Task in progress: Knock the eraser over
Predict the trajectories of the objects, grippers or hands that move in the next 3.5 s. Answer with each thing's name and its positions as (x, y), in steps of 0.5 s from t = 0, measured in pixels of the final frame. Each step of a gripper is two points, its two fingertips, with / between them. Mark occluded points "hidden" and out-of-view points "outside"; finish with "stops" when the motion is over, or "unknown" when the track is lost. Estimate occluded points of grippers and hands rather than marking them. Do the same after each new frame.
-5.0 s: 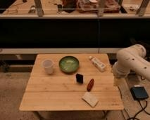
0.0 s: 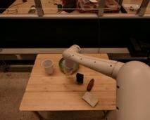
black rectangular eraser: (80, 79) (81, 79) (82, 79) (87, 80) (90, 80) stops
reddish-brown toy sausage: (90, 85) (90, 85) (90, 85) (91, 85) (93, 86) stops
robot's right gripper: (66, 76)/(64, 70) (68, 73)/(67, 70) (72, 74)/(71, 73) (86, 75)/(85, 73) (90, 78)/(88, 72) (79, 79)/(77, 73) (73, 79)/(71, 73) (73, 79)/(71, 73)

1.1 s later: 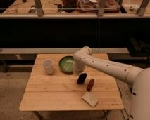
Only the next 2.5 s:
black rectangular eraser: (82, 79) (88, 80) (90, 80) stops
reddish-brown toy sausage: (90, 85) (92, 86) (93, 86) stops
robot's right gripper: (74, 74)/(74, 74) (88, 76)/(87, 72) (89, 78)/(87, 72) (77, 79)/(75, 73) (73, 79)/(72, 73) (73, 79)/(71, 73)

